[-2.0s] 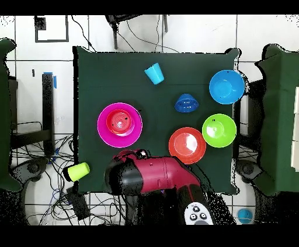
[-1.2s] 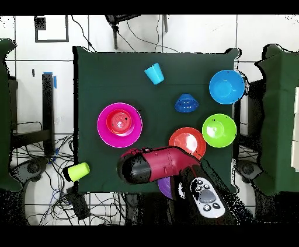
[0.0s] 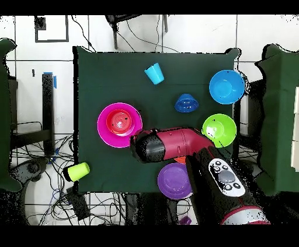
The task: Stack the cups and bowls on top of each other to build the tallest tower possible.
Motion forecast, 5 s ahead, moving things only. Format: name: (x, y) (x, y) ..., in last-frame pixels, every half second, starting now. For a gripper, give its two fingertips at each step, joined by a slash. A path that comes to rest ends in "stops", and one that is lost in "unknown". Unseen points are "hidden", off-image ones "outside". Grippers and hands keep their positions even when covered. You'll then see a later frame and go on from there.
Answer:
gripper: (140, 136)/(149, 133) (141, 131)/(150, 128) (147, 131)/(156, 128) (155, 128)/(164, 125) (163, 126)/(172, 123) (166, 125)/(175, 122) (166, 126)/(175, 122) (164, 128)/(173, 125) (163, 130)/(172, 127) (160, 132)/(168, 128) (159, 133)/(167, 129)

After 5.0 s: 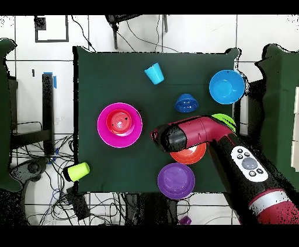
gripper: (159, 133)/(167, 129) (161, 132)/(169, 128) (162, 128)/(170, 124) (164, 127)/(172, 123) (169, 127)/(177, 123) (172, 127)/(180, 123) (171, 130)/(179, 127) (175, 135)/(184, 133) (174, 135)/(183, 133) (169, 133)/(178, 131) (164, 134)/(173, 132)

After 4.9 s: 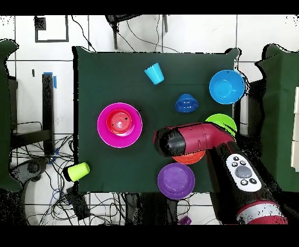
gripper: (165, 133)/(174, 131) (161, 135)/(170, 133) (157, 138)/(166, 135) (159, 138)/(168, 136) (160, 139)/(169, 137) (161, 142)/(169, 140) (160, 142)/(169, 141) (162, 142)/(170, 140) (163, 140)/(171, 138) (164, 140)/(172, 138) (168, 143)/(177, 141)

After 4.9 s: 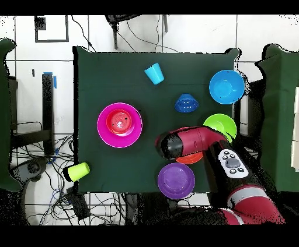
large red-orange bowl: (187, 145) (187, 145) (188, 145) (189, 145) (190, 145) (191, 145) (189, 138) (184, 134) (174, 135) (166, 134) (156, 135)
gripper: (167, 142)/(176, 140) (168, 144)/(177, 142) (167, 146)/(176, 144) (171, 146)/(172, 146) (172, 145)/(172, 145) (173, 144)/(173, 144) (174, 143)/(174, 143) (169, 142)/(169, 142) (157, 143)/(157, 143) (149, 140)/(149, 140) (137, 142)/(137, 142)

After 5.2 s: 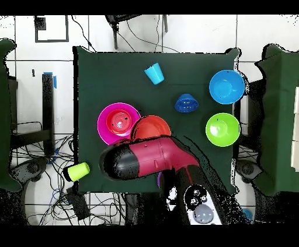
large red-orange bowl: (151, 136) (137, 140) (120, 144) (112, 150) (111, 144) (107, 132) (107, 123) (111, 113) (111, 109) stops
gripper: (132, 143)/(132, 143) (117, 148)/(117, 148) (100, 153)/(100, 153) (91, 158)/(91, 158) (90, 149)/(90, 149) (85, 137)/(85, 137) (86, 127)/(86, 127) (90, 114)/(90, 114) (89, 110)/(89, 110) stops

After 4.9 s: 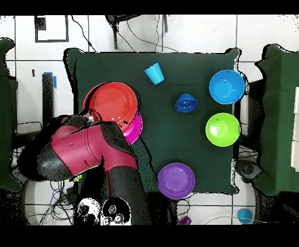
large red-orange bowl: (111, 109) (116, 109) (123, 111) (131, 116) (127, 119) (119, 122) (119, 122) (123, 121) (123, 121) (121, 123) (121, 123)
gripper: (89, 110)/(89, 110) (93, 110)/(93, 110) (102, 113)/(102, 113) (112, 118)/(112, 118) (107, 124)/(107, 124) (98, 128)/(98, 128) (101, 127)/(101, 127) (105, 126)/(105, 126) (105, 125)/(105, 125) (102, 128)/(102, 128) (100, 129)/(107, 126)

